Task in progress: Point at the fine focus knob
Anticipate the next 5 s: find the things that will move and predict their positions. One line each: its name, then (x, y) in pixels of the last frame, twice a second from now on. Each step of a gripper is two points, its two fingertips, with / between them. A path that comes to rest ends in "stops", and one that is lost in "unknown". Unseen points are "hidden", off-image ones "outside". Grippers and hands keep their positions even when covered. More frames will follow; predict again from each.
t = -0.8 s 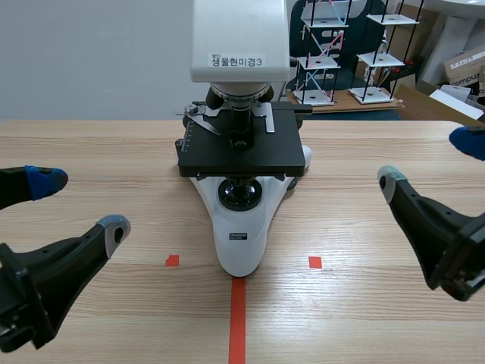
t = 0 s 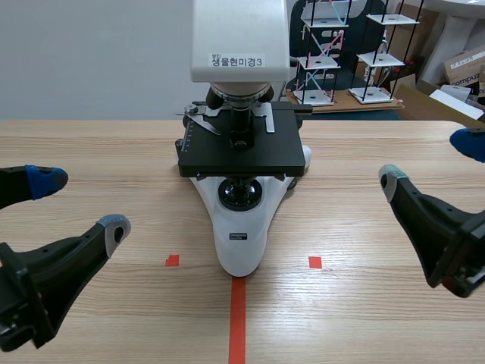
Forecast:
right gripper: (452, 138)/(385, 171) (452, 138)/(385, 171) (448, 141)/(434, 143) (483, 163)/(476, 168) (473, 132)/(465, 135) (452, 106)/(445, 108) (423, 91)/(416, 93) (411, 91)/(403, 93) (398, 90)/(391, 93) (390, 90)/(383, 93) (390, 90)/(383, 93)

